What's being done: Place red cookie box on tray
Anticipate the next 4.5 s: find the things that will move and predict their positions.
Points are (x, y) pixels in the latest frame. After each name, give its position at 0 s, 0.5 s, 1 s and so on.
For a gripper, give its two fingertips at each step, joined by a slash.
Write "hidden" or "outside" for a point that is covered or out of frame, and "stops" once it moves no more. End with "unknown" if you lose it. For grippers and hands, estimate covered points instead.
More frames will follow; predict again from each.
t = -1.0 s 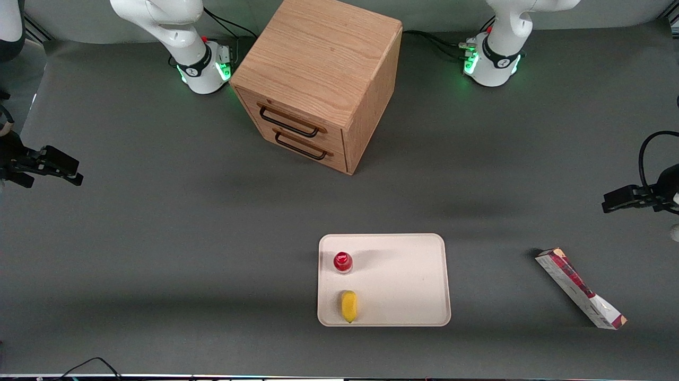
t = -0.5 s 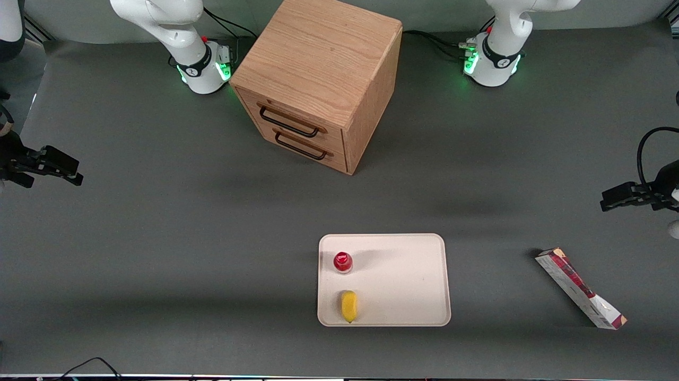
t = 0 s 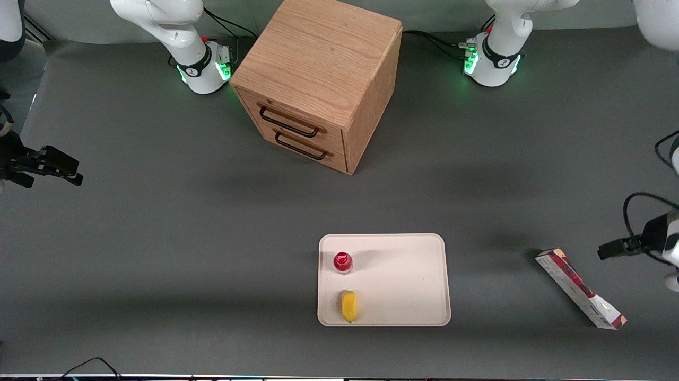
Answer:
red and white cookie box: (580, 289) (580, 289) (580, 290) (570, 289) (546, 283) (488, 268) (448, 270) (437, 279) (434, 279) (431, 279)
gripper: (601, 254)/(641, 248) (580, 289)/(609, 275) (569, 296)/(588, 285) (575, 291)/(576, 291) (557, 293)/(558, 292) (486, 270)/(488, 270) (440, 279)/(441, 278) (431, 283)/(432, 283) (429, 282)/(434, 282) (431, 280)/(461, 276)

